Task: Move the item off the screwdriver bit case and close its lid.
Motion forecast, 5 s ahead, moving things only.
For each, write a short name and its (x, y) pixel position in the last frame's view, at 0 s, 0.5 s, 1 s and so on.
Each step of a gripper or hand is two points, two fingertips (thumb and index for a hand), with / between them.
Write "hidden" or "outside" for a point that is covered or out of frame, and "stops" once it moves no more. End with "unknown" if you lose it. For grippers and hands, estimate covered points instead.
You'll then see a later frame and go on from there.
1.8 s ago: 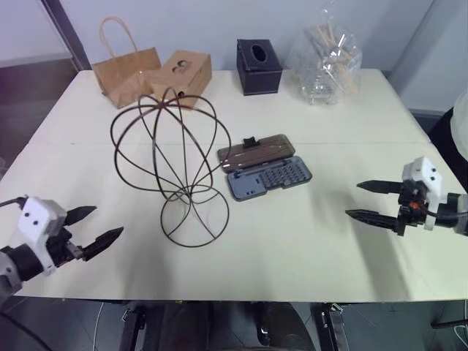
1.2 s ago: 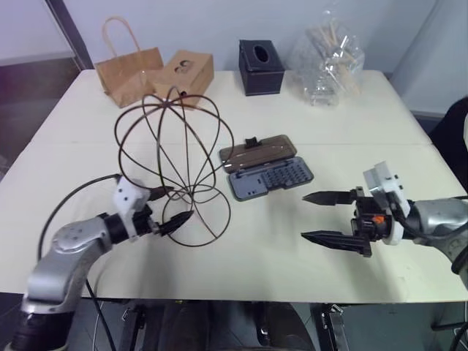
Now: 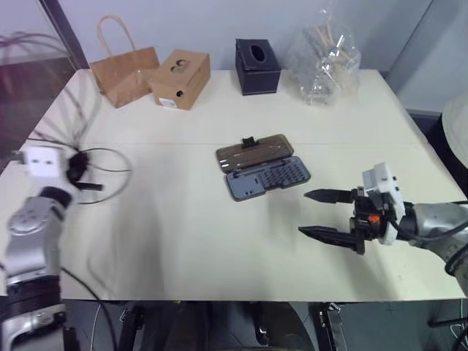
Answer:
wire hat stand: (51, 124) (8, 148) (9, 155) (13, 155) (11, 158) stops
screwdriver bit case: (264, 167) (267, 167) (271, 168) stops
left gripper: (85, 153)/(88, 156) (18, 181)/(44, 185) (56, 208)/(85, 222) (151, 164)/(173, 185) (211, 132)/(226, 154) (224, 136)/(237, 157) (229, 139)/(242, 158) (233, 146)/(242, 157) (234, 151)/(238, 155) (230, 148)/(235, 155) (230, 148)/(235, 156)
right gripper: (303, 195)/(298, 228) (297, 183)/(288, 215) (298, 181)/(292, 211) (311, 190)/(302, 222) (325, 192)/(309, 224) (331, 192)/(310, 224) (336, 197)/(313, 227) (337, 202)/(312, 231) (338, 207)/(312, 236) (336, 207)/(309, 235) (332, 206)/(305, 234)

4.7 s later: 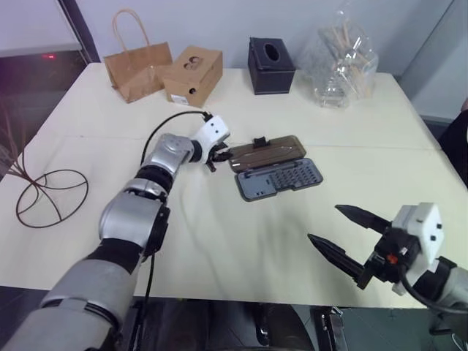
screwdriver bit case: (273, 168) (273, 168) (273, 168) (259, 176) (235, 189) (221, 200) (224, 200) (227, 200) (227, 200) (227, 200) (239, 205)
left gripper: (228, 146)/(233, 154) (231, 150)/(236, 157) (235, 154)/(238, 160) (223, 160)/(226, 166) (206, 169)/(210, 172) (186, 172)/(189, 178) (179, 159)/(184, 165) (214, 143)/(216, 159) (212, 161)/(212, 175) (210, 169)/(211, 173) (209, 177)/(209, 181)
right gripper: (334, 206)/(307, 234) (331, 205)/(304, 233) (327, 204)/(300, 233) (323, 205)/(297, 233) (317, 204)/(292, 233) (309, 200)/(287, 232) (304, 181)/(288, 215) (298, 185)/(285, 221) (308, 196)/(288, 231) (310, 199)/(291, 236) (309, 200)/(290, 237)
human hand: (467, 111)/(461, 110) (466, 116)/(461, 114) (466, 120)/(461, 118) (460, 118)/(453, 115) (451, 113)/(442, 110) (447, 109)/(437, 108) (450, 115)/(467, 115) (429, 121)/(420, 123) (425, 119)/(417, 116) (434, 132)/(423, 127) (442, 151)/(434, 140)

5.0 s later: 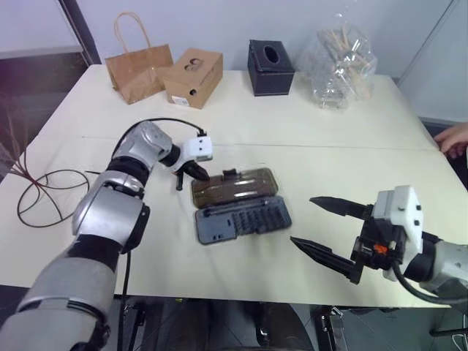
wire hat stand: (9, 159) (9, 159) (0, 172) (4, 165) (4, 165) (4, 165) (4, 165) (0, 173) (0, 173) (0, 173) (4, 165)
screwdriver bit case: (239, 205) (231, 227) (224, 226) (229, 226) (229, 226) (229, 226) (225, 228) (214, 224) (214, 227) stops
left gripper: (209, 177)/(209, 181) (211, 186)/(210, 190) (188, 182)/(182, 205) (205, 230)/(205, 243) (197, 238)/(197, 242) (198, 241)/(197, 243) (199, 244)/(198, 247) (208, 249)/(207, 252) (194, 219)/(193, 224) (176, 187)/(175, 192) (192, 189)/(190, 193)
right gripper: (309, 200)/(290, 237) (303, 200)/(287, 238) (285, 187)/(275, 224) (261, 178)/(253, 208) (257, 179)/(250, 204) (256, 190)/(254, 199) (254, 194)/(254, 197) (240, 184)/(240, 186) (241, 187)/(241, 190) (241, 188)/(241, 191) (245, 165)/(240, 198)
human hand: (442, 151)/(434, 140) (436, 147)/(428, 138) (423, 135)/(417, 131) (433, 141)/(427, 137) (431, 140)/(426, 135) (432, 141)/(426, 137) (426, 142)/(421, 137) (420, 139)/(415, 134) (423, 139)/(418, 134) (426, 138)/(420, 134) (431, 140)/(426, 135)

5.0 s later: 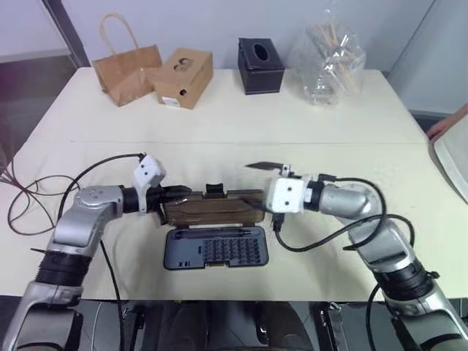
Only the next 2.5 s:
screwdriver bit case: (215, 229) (222, 250) (222, 252) (223, 249) (224, 242) (224, 240)
left gripper: (192, 189)/(190, 193) (203, 227)/(203, 230) (206, 210)/(206, 212) (220, 228)/(219, 232) (218, 209)/(217, 211) (156, 197)/(155, 225)
right gripper: (245, 165)/(240, 198) (301, 192)/(295, 225) (262, 267)/(261, 275) (230, 274)/(230, 277) (238, 260)/(238, 263) (326, 216)/(322, 251)

